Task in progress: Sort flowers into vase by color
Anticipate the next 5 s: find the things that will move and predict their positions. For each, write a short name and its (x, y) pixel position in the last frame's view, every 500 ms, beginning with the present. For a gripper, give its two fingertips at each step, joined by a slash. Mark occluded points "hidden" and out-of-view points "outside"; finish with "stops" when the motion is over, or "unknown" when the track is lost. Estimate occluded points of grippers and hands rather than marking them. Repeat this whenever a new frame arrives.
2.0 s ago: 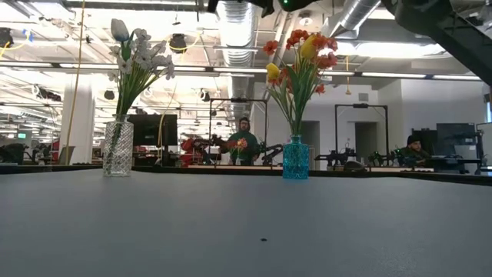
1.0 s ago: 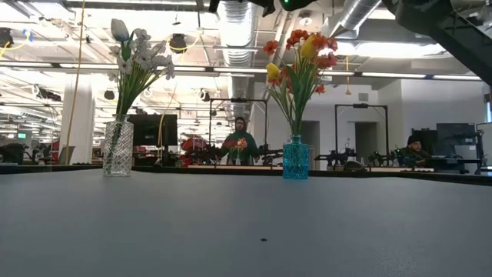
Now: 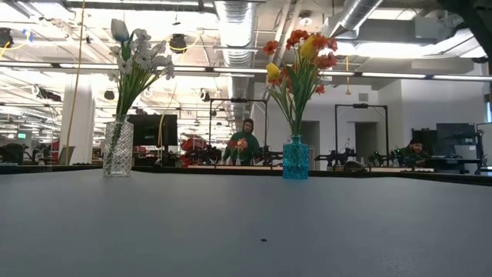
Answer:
white tulip with green stem: hidden (117, 12) (101, 23) (99, 33) (107, 40) (104, 43) (107, 50) (115, 58) (116, 78) (118, 86) (117, 81)
robot's left gripper: outside outside outside (111, 27)/(111, 27) (116, 47)/(116, 47) (113, 51)/(113, 51) (117, 53)/(117, 53) (123, 63)/(123, 63) (122, 92)/(122, 92) (121, 101)/(122, 100) (118, 84)/(125, 79)

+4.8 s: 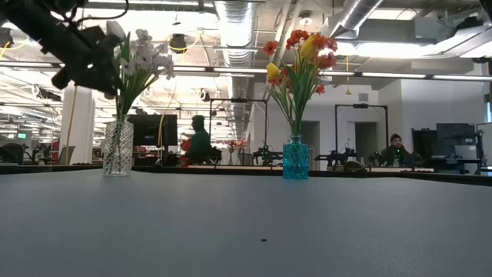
robot's left gripper: (118, 95)/(125, 91) (115, 67)/(119, 58) (108, 28)/(104, 9) outside (176, 19)/(169, 1) (148, 16)/outside (127, 24)/(121, 10) (116, 42)/(115, 42) (117, 52)/(117, 52) (125, 72)/(125, 72) (125, 73)/(125, 73)
robot's right gripper: outside outside outside outside outside/(269, 3) (311, 6)/(311, 7) (332, 35)/(332, 35) (339, 74)/(339, 74) (355, 90)/(355, 91) (363, 107)/(363, 108) (366, 114)/(365, 115)

